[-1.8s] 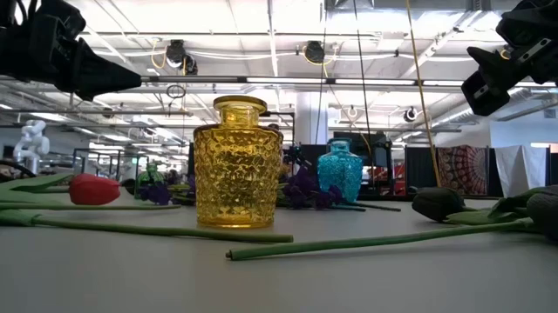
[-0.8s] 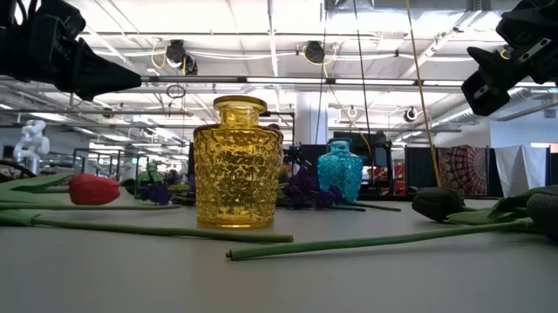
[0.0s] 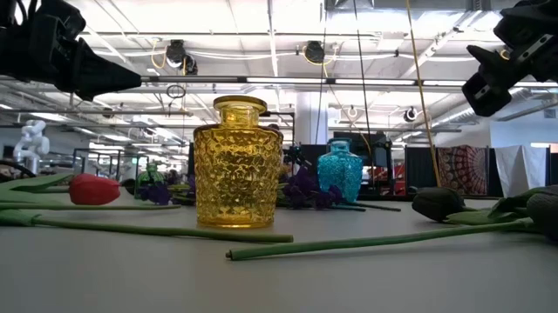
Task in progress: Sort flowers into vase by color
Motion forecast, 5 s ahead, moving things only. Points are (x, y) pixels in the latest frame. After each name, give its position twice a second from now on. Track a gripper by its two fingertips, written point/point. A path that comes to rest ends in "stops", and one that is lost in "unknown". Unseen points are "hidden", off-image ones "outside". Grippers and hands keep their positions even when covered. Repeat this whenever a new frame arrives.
purple flower sprig: (234, 196) (234, 196) (234, 196) (234, 196) (234, 196) (234, 196) (234, 196) (234, 196) (234, 196) (236, 196) (247, 195)
robot's right gripper: (501, 17)/(470, 49) (478, 30)/(456, 60) (458, 21)/(441, 50) outside/(394, 17) outside (276, 33)/(276, 43) (244, 115)/(247, 119) (237, 160)/(244, 163) (237, 173)/(245, 175) (238, 194)/(246, 195) (247, 198)/(255, 199)

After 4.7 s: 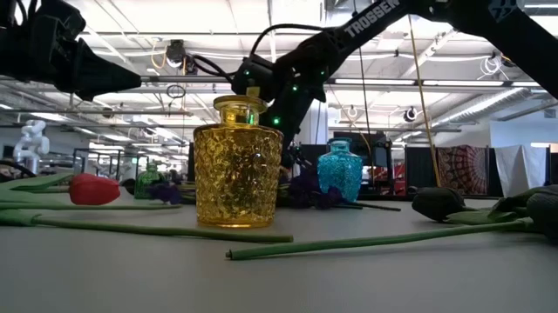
purple flower sprig: (239, 196) (253, 194) (246, 169) (239, 144) (242, 86) (253, 22) hidden (399, 9) (382, 17) (368, 17) (359, 16)
robot's left gripper: (141, 83)/(139, 80) (141, 83)/(139, 80) (141, 83)/(139, 80) (141, 83)/(139, 79) (141, 83)/(139, 79) (141, 83)/(139, 80) (141, 83)/(139, 80) (141, 83)/(139, 80) (141, 83)/(139, 80) (141, 80)/(140, 76) (142, 72)/(141, 66)
robot's right gripper: (240, 194)/(249, 195) (253, 201)/(260, 201) (255, 201)/(256, 201) (246, 174)/(246, 174) (243, 87)/(243, 87) outside outside outside outside outside outside

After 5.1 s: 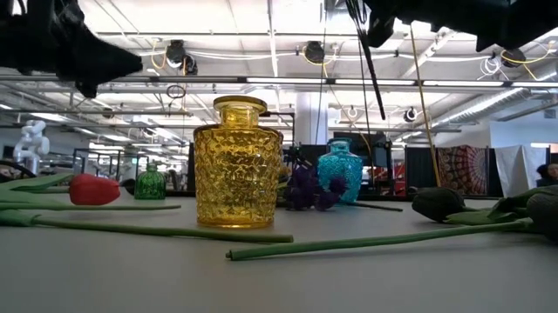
purple flower sprig: (358, 15) (357, 12) (357, 9) (357, 11) (357, 11) (357, 12) (357, 12) (348, 18) (303, 11) (247, 4) (249, 2)
robot's left gripper: (142, 65)/(140, 58) (149, 8)/outside outside outside outside outside outside outside outside outside outside
robot's right gripper: outside outside outside outside outside outside outside outside outside (393, 2)/(386, 13) (393, 3)/(385, 15)

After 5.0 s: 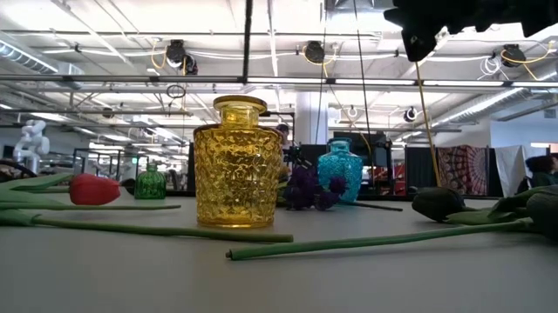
purple flower sprig: (249, 2) (255, 4) (245, 13) (247, 41) (249, 70) stops
robot's left gripper: outside outside outside outside outside (180, 44)/(170, 32) (166, 12)/(158, 4) (180, 29)/(179, 30) (198, 63)/(197, 63) (223, 114)/(219, 116) (226, 148)/(220, 150)
robot's right gripper: (393, 3)/(385, 15) outside/(391, 8) outside/(395, 4) outside/(395, 5) outside/(395, 5) outside/(396, 8) outside/(395, 12) (401, 13)/(391, 24) stops

